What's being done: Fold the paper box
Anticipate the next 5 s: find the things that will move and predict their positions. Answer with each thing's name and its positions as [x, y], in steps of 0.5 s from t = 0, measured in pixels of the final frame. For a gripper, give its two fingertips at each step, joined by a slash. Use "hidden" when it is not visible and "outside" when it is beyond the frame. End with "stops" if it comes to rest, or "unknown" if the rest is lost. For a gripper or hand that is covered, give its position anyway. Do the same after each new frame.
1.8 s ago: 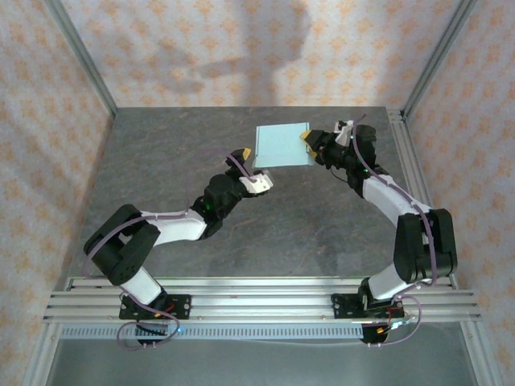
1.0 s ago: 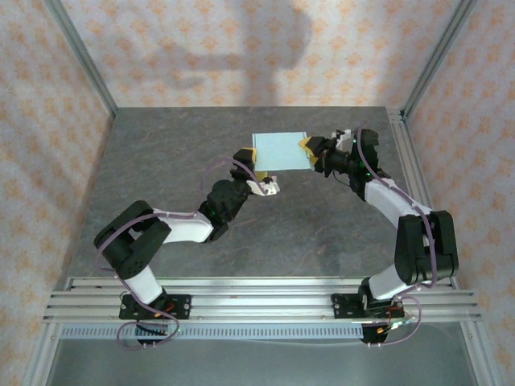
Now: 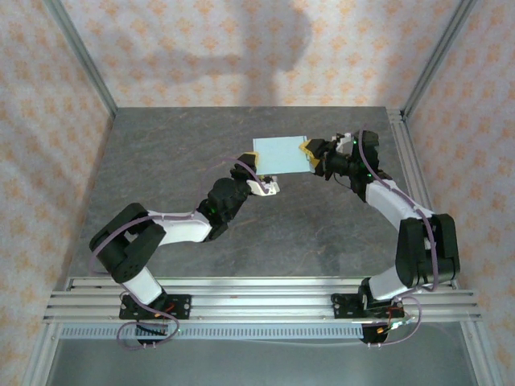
light blue paper box: [282, 156] [276, 173] [271, 188] [269, 197] [266, 206] [266, 209] [266, 209] [266, 210] [267, 210] stops
robot's left gripper: [257, 154]/[261, 163] [257, 164]/[261, 174] [246, 187]/[250, 198] [240, 209]/[244, 219] [242, 209]/[247, 219] stops
robot's right gripper: [301, 148]/[302, 158] [319, 139]/[324, 155] [324, 157]/[339, 162] [304, 193]/[321, 186] [293, 193]/[301, 188] [289, 188]/[294, 185] [286, 189]/[293, 185] [288, 191]/[292, 187] [291, 193]/[291, 192] stops

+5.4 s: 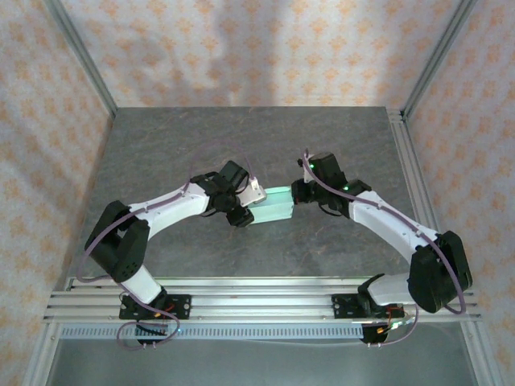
robot's left gripper: [243, 207]/[250, 219] [241, 202]/[254, 221] [240, 193]/[257, 214] [225, 186]/[251, 199] [228, 202]/[242, 205] [240, 204]/[245, 204] [243, 205]/[246, 204] [244, 204]/[247, 203] [242, 209]/[245, 209] stops

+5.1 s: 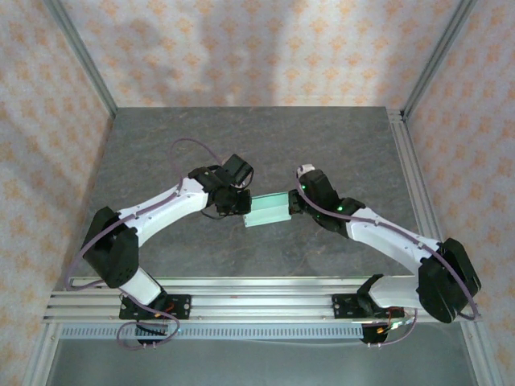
robot's left gripper: [243, 210]/[246, 210] [233, 211]/[255, 210] [228, 198]/[243, 192] [229, 212]/[239, 207] [223, 207]/[243, 199] [224, 210]/[244, 200] [223, 208]/[247, 195] [225, 212]/[250, 200] [228, 211]/[251, 199] [232, 211]/[248, 203] [236, 210]/[246, 204]
robot's right gripper: [292, 194]/[292, 194] [292, 194]/[292, 194] [292, 195]/[292, 195] [293, 196]/[293, 196] [294, 199]/[294, 199] [294, 198]/[294, 198] [295, 198]/[295, 198] [289, 202]/[302, 197] [286, 196]/[308, 192] [283, 188]/[297, 195] [283, 194]/[289, 198]

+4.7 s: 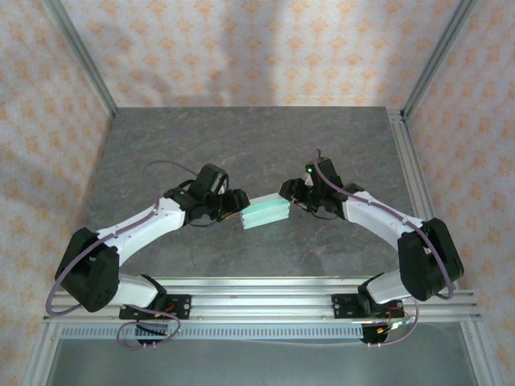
robot's left gripper: [234, 210]/[247, 204] [237, 209]/[246, 204] [235, 211]/[244, 206] [240, 210]/[242, 208] [240, 210]/[242, 209] [232, 214]/[247, 208] [227, 212]/[252, 204] [238, 211]/[244, 209] [228, 210]/[245, 204] [237, 167]/[262, 178] [277, 180]/[286, 205]
robot's right gripper: [282, 193]/[293, 200] [283, 194]/[289, 197] [283, 194]/[289, 197] [285, 193]/[287, 194] [287, 193]/[287, 193] [281, 192]/[291, 197] [279, 196]/[290, 202] [280, 197]/[285, 200] [279, 194]/[289, 199] [295, 178]/[312, 187] [310, 189]/[328, 199]

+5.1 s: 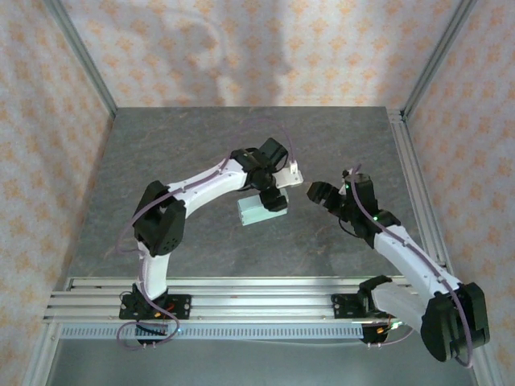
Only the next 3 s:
light blue paper box: [263, 207] [254, 193] hidden [255, 194] stops
robot's left gripper: [276, 184]/[283, 204] [272, 187]/[275, 199] [267, 178]/[268, 190] [267, 169]/[273, 197] [207, 163]/[233, 177] [145, 189]/[175, 186] [150, 184]/[179, 181]
robot's right gripper: [312, 190]/[330, 200] [315, 194]/[333, 204] [310, 198]/[328, 209] [309, 192]/[328, 202] [317, 171]/[343, 177] [349, 168]/[377, 174] [348, 180]/[375, 186]

